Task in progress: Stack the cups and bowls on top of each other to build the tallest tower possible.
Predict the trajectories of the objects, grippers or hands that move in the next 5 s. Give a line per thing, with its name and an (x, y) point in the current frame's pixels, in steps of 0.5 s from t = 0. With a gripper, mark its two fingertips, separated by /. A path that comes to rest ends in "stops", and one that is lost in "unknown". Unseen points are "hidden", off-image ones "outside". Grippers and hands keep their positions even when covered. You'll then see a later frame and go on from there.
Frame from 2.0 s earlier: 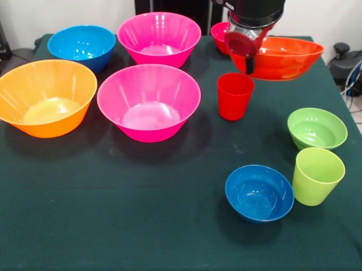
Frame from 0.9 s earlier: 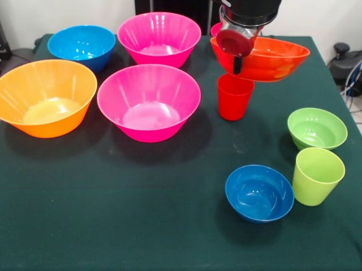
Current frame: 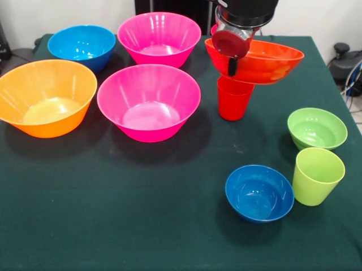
red-orange bowl: (254, 60) (253, 60) (243, 59) (236, 60) (233, 64) (234, 64) (243, 62) (243, 58) (241, 61) (243, 69) (247, 69)
gripper: (238, 68)/(238, 68) (236, 68)/(236, 68) (229, 66)/(229, 66) (214, 71)/(214, 71) (215, 74)/(215, 74) (215, 74)/(215, 74) (224, 71)/(224, 71) (226, 68)/(226, 68) (220, 72)/(220, 72) (229, 83)/(229, 83) (236, 84)/(236, 84)

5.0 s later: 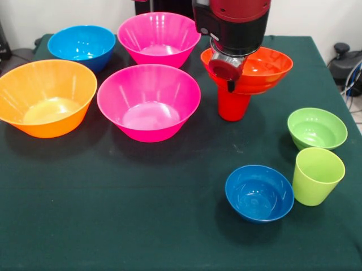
red-orange bowl: (247, 69) (248, 70) (248, 70) (248, 71) (247, 71) (246, 70) (236, 70) (229, 69) stops
gripper: (236, 84)/(236, 84) (237, 84)/(237, 84) (238, 84)/(238, 84) (233, 86)/(233, 86) (236, 87)/(236, 87) (233, 84)/(233, 84) (221, 85)/(221, 85) (217, 81)/(214, 87) (209, 73)/(201, 89) (210, 75)/(201, 90) (201, 55)/(191, 70)

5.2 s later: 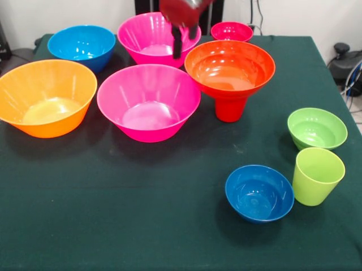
gripper: (191, 31)/(179, 45) (176, 29)/(162, 41) (169, 65)/(154, 76) (156, 31)/(138, 40) (140, 15)/(120, 22) (138, 38)/(119, 46) (138, 44)/(121, 52) (140, 48)/(123, 57) (138, 49)/(121, 57) (137, 48)/(120, 56) (160, 49)/(146, 57)

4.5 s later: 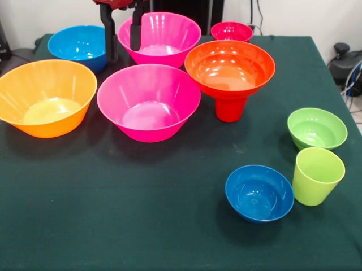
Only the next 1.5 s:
gripper: (137, 48)/(120, 56) (160, 49)/(146, 57) (187, 56)/(175, 65) (183, 55)/(171, 64)

